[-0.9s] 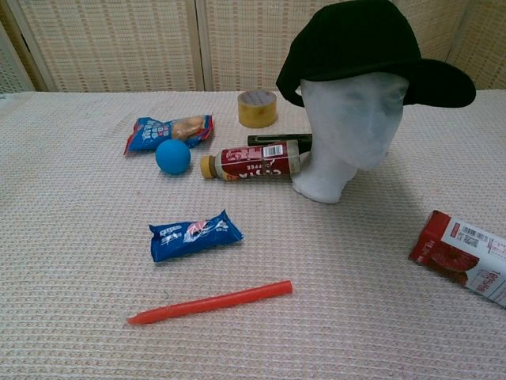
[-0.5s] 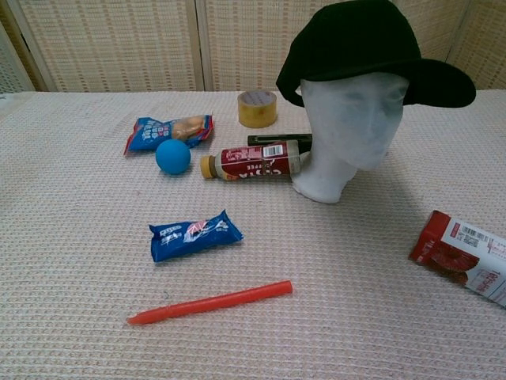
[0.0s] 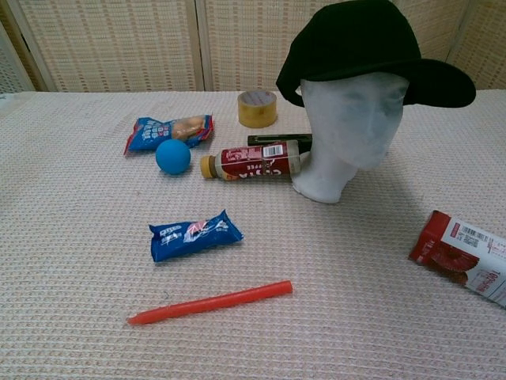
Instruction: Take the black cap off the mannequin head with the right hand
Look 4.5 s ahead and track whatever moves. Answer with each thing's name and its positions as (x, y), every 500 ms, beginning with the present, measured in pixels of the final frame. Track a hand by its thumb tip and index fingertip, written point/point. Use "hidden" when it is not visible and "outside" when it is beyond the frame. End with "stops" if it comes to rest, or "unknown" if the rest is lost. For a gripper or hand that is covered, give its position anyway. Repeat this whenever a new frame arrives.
black baseball cap: (366, 54) (366, 54) (367, 54) (368, 48) (372, 31) (392, 9) (443, 50) (454, 123) (446, 143) (444, 164)
right robot hand: outside (484, 118)/(463, 46) (468, 110)/(441, 55) (447, 84)/(431, 34) (449, 42)/(440, 7) outside outside outside (500, 195)/(463, 105) outside

